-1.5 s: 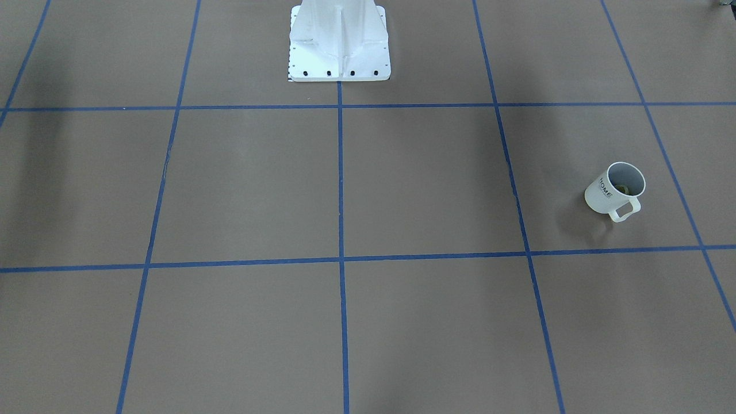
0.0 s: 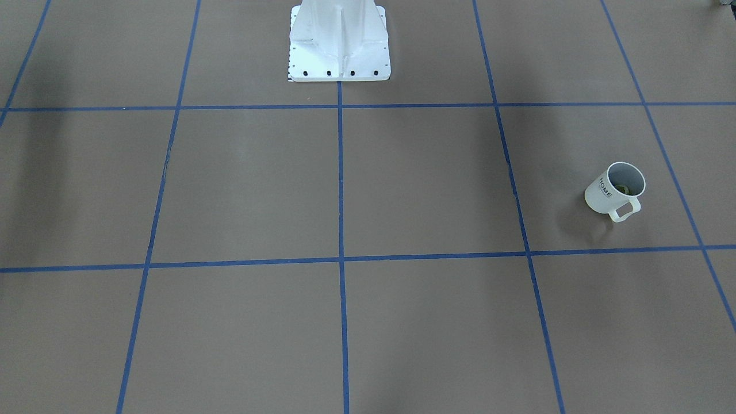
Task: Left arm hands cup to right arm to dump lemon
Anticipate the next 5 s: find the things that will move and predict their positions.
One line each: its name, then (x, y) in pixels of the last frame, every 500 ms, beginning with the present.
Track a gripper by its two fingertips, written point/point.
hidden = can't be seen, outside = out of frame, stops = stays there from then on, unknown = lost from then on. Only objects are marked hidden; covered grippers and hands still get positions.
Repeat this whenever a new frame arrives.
white mug: (615, 191) (615, 191) (615, 191) (615, 191) (615, 191) (615, 191) (615, 191) (615, 191) (600, 182) (573, 176) (522, 173)
robot's left gripper: outside outside outside outside (716, 169)/(675, 169) (675, 174)/(635, 176) (669, 176)/(630, 178) (651, 178)/(628, 179) (633, 178)/(632, 178) (609, 163)/(607, 163) (545, 159)/(543, 160)

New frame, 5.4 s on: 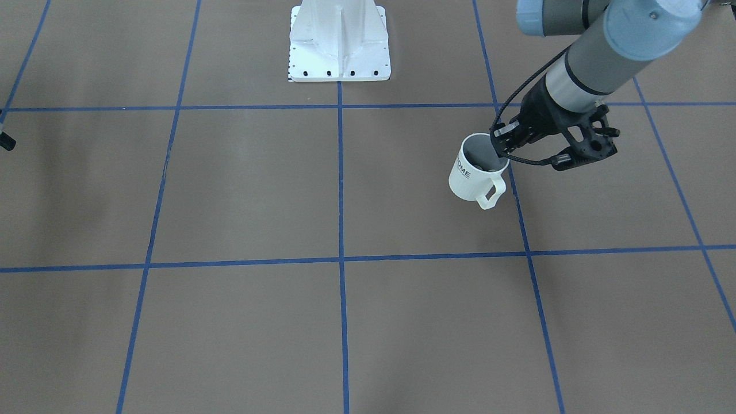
white mug: (478, 170) (428, 176) (401, 187) (385, 187) (371, 181) (354, 165) (340, 152) (330, 145) (320, 137) (313, 130) (309, 123)
yellow-green lemon: hidden (423, 181) (400, 189) (384, 188) (370, 182) (353, 167) (339, 154) (329, 147) (320, 139) (313, 132) (309, 126)
robot's left gripper: (502, 154)/(501, 154) (450, 159)/(448, 160) (421, 167)/(420, 168) (398, 167)/(396, 168) (385, 158)/(383, 159) (372, 144)/(370, 145) (351, 128)/(349, 129) (336, 119)/(335, 120) (331, 113)/(330, 114) (329, 110)/(328, 111) (325, 104)/(324, 105)
robot's right gripper: (12, 148)/outside (68, 178)/(17, 200) (174, 189)/(124, 211) (248, 174)/(200, 196) (294, 154)/(248, 174) (313, 139)/(269, 157) (325, 126)/(281, 142) (333, 118)/(289, 133) stops

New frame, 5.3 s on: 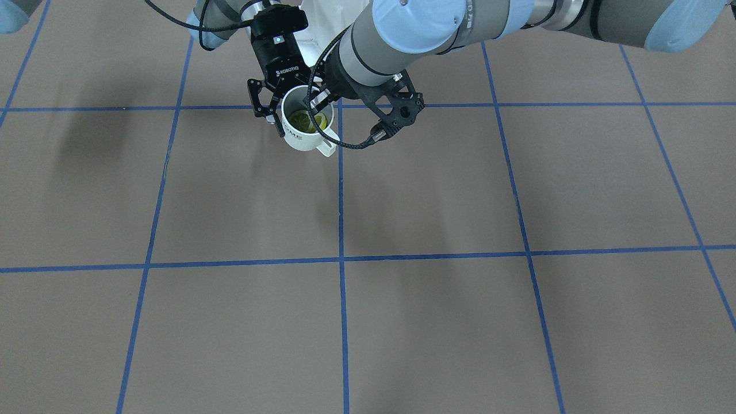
white mug: (307, 120) (307, 117) (307, 113) (307, 113) (301, 114) (243, 129) (170, 143) (76, 156) hidden hidden hidden
yellow-green lemon: (307, 122) (307, 119) (307, 116) (307, 115) (302, 117) (246, 132) (214, 141) hidden hidden hidden hidden
robot's left gripper: (323, 99)/(321, 100) (321, 94)/(320, 96) (321, 92)/(319, 93) (328, 84)/(311, 97) (345, 75)/(306, 103) (357, 83)/(317, 113) (360, 87)/(321, 118) stops
robot's right gripper: (331, 122)/(286, 136) (331, 123)/(286, 137) (330, 123)/(286, 137) (329, 125)/(289, 137) (327, 126)/(286, 138) (290, 142)/(244, 154) (201, 159)/(155, 172) (114, 173)/(67, 179) (27, 169)/outside outside outside

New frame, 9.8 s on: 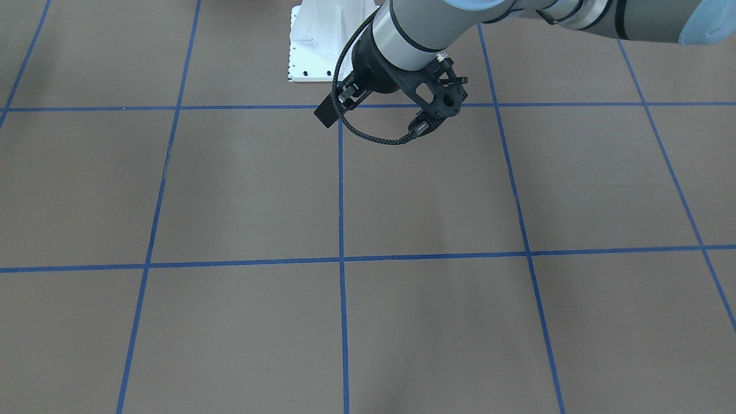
white mug: hidden hidden hidden hidden hidden hidden (208, 183) (263, 171) (279, 173) (283, 178) (290, 171)
robot's left gripper: (363, 89)/(324, 122) (364, 91)/(325, 124) (366, 95)/(328, 128) (367, 95)/(328, 129) (366, 96)/(328, 129) (367, 99)/(328, 133) (369, 106)/(332, 141) (369, 109)/(331, 144) (370, 115)/(327, 146) (360, 124)/(314, 155) (359, 137)/(313, 167)
robot's right gripper: outside outside outside outside outside (88, 224)/(77, 236) (245, 183)/(219, 201) (303, 171)/(267, 190) (313, 185)/(271, 197) (311, 190)/(267, 199) (319, 182)/(274, 191)

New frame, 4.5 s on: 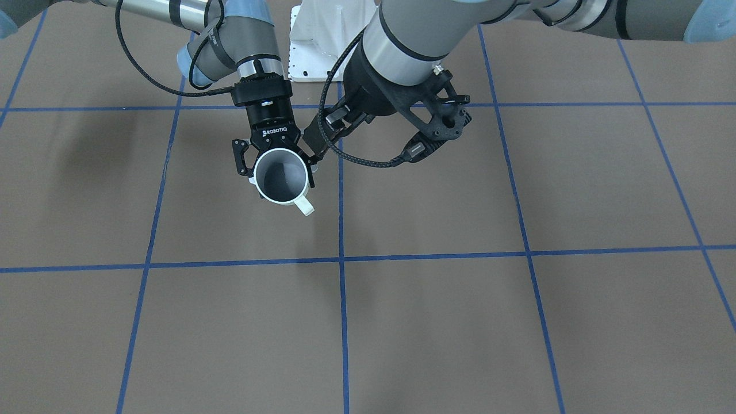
white mug: (283, 178) (290, 172) (296, 165) (298, 159) (298, 154) (299, 151) (299, 150) (300, 149) (303, 151) (306, 154) (321, 161)
robot's left gripper: (361, 123)/(316, 153) (359, 137)/(312, 167) (349, 130)/(305, 158) (340, 122)/(301, 146) (335, 121)/(300, 142) (330, 123)/(302, 140) (326, 124)/(304, 138) (318, 128)/(315, 129) (319, 125)/(317, 127) (318, 125)/(316, 127) (332, 140)/(330, 141)
robot's right gripper: (311, 190)/(266, 200) (319, 183)/(274, 192) (324, 176)/(278, 185) (320, 175)/(273, 181) (323, 167)/(276, 174) (324, 165)/(277, 171) (325, 163)/(278, 169) (324, 163)/(278, 169) (324, 159)/(272, 166) (327, 154)/(275, 162) (328, 144)/(276, 153)

